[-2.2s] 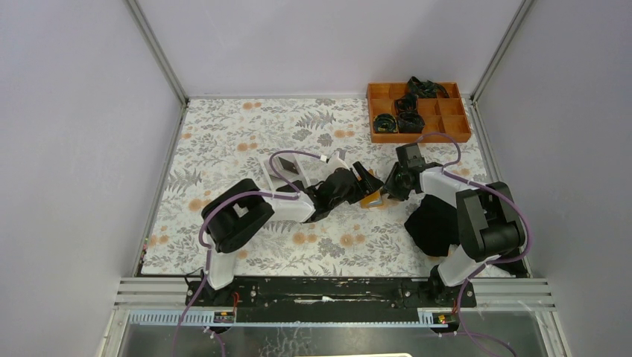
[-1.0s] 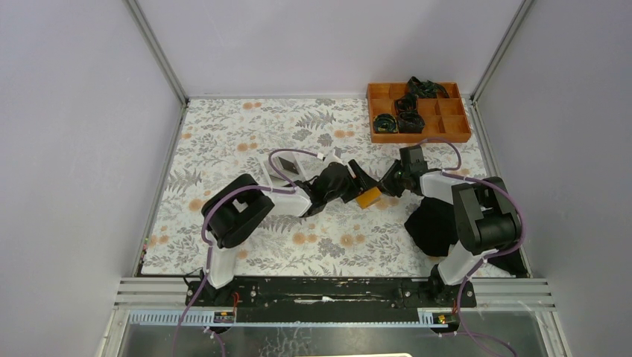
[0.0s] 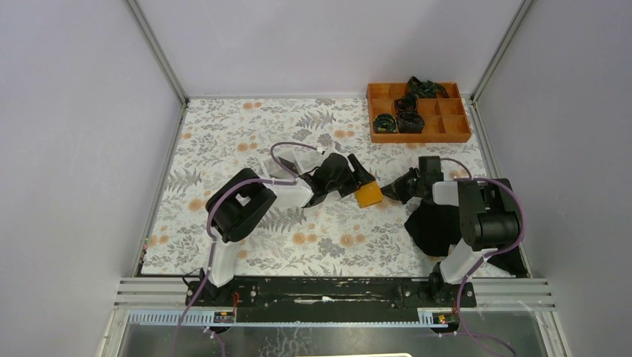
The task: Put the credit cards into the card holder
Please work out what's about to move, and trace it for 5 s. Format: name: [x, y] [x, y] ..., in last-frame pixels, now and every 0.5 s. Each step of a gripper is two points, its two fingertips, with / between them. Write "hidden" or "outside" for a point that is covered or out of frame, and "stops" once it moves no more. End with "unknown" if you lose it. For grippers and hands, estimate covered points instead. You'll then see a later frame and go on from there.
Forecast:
orange card holder: [368, 194] [369, 194] [373, 193] [375, 193] [378, 193] [382, 189] [385, 185] stops
robot's left gripper: [359, 185]/[373, 177] [361, 185]/[375, 176] [362, 185]/[376, 176] [364, 184]/[378, 176] [365, 185]/[379, 177] [362, 188]/[377, 180] [366, 185]/[381, 178] [370, 185]/[386, 180] stops
robot's right gripper: [380, 190]/[380, 190] [382, 191]/[382, 191] [387, 187]/[387, 187] [390, 185]/[390, 185] [393, 187]/[393, 187] [398, 180]/[398, 180] [399, 179]/[399, 179] [400, 179]/[400, 179] [402, 181]/[402, 181] [406, 174]/[402, 181] [408, 176]/[403, 183]

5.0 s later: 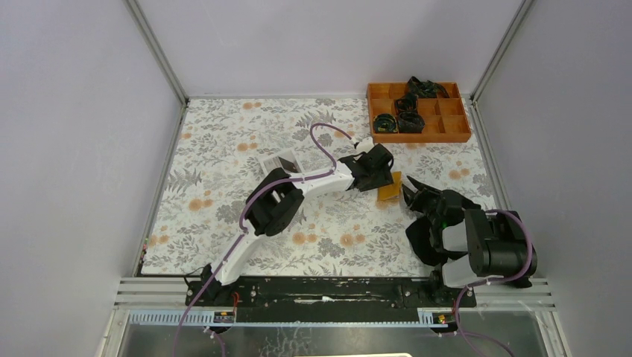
robot's right gripper: [408, 177]/[403, 183] [411, 179]/[406, 186] [412, 178]/[407, 185] [411, 169]/[411, 178] [408, 187]/[409, 196] [407, 188]/[407, 197] [405, 185]/[404, 194] [405, 178]/[403, 187] [403, 177]/[402, 179] [403, 173]/[403, 173] [399, 166]/[399, 166]

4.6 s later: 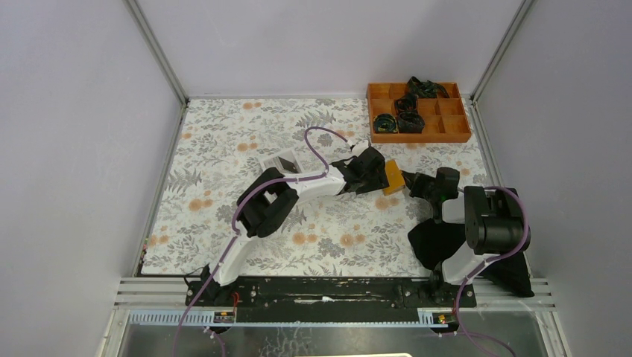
robot's left gripper: [367, 192]/[383, 188] [367, 192]/[384, 188] [367, 192]/[383, 188] [367, 191]/[383, 188] [366, 189]/[382, 185] [350, 179]/[367, 175] [351, 179]/[368, 175] [360, 173]/[377, 168] [368, 169]/[385, 165] [366, 171]/[383, 168] [368, 177]/[385, 175]

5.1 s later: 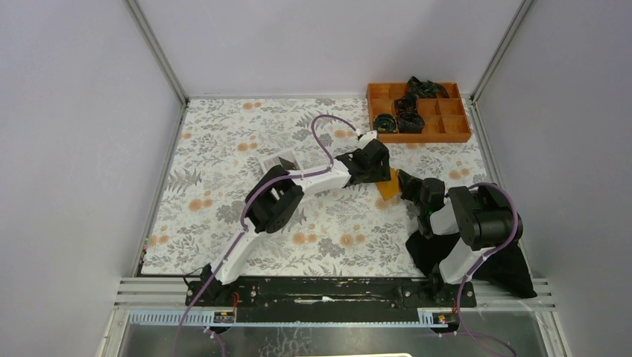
orange card holder: [388, 183] [389, 184] [386, 185] [387, 185] [387, 185] [387, 185] [387, 185] [386, 186] [381, 189] [378, 190] [374, 191]
robot's left gripper: [369, 179]/[386, 177] [369, 180]/[387, 178] [356, 181]/[374, 179] [348, 187]/[366, 186] [346, 191]/[364, 190] [351, 192]/[369, 191] [353, 190]/[371, 189] [352, 190]/[370, 189] [347, 191]/[365, 190] stops
robot's right gripper: [401, 170]/[401, 170] [400, 170]/[399, 172] [395, 168]/[394, 178] [397, 162]/[402, 171] [412, 176]/[413, 177] [406, 185]/[407, 186] [405, 185]/[405, 186] [403, 177]/[404, 177] [387, 181]/[387, 182] [387, 177]/[393, 180] [381, 169]/[392, 170]

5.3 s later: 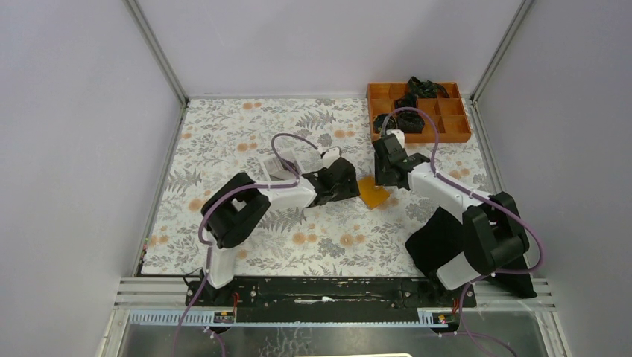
robot's right gripper: [382, 179]/[394, 179] [375, 188]/[388, 186] [374, 187]/[387, 184] [375, 186]/[384, 184] [372, 189]/[383, 184] [373, 189]/[384, 184] [373, 188]/[381, 184] [374, 187]/[379, 185] [374, 187]/[377, 185] [377, 185]/[377, 185] [379, 183]/[381, 182]

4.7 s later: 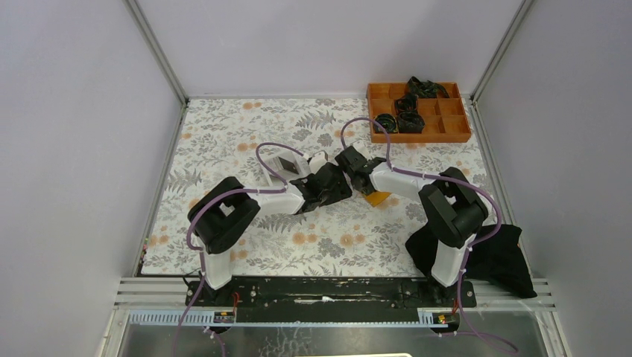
orange card holder: [374, 190] [375, 190] [375, 190] [375, 190] [374, 190] [376, 191] [377, 191] [380, 191] [383, 191] stops
robot's left gripper: [334, 198]/[351, 192] [341, 195]/[357, 189] [347, 191]/[363, 186] [350, 190]/[366, 184] [351, 190]/[365, 182] [353, 190]/[363, 184] [356, 189]/[363, 184] [360, 187]/[368, 183] stops
robot's right gripper: [377, 183]/[377, 183] [379, 184]/[386, 182] [382, 186]/[390, 183] [382, 187]/[392, 184] [377, 185]/[389, 181] [374, 187]/[386, 184] [373, 187]/[385, 184] [380, 186]/[392, 185] [384, 186]/[394, 185] [391, 186]/[396, 186] [388, 187]/[399, 186]

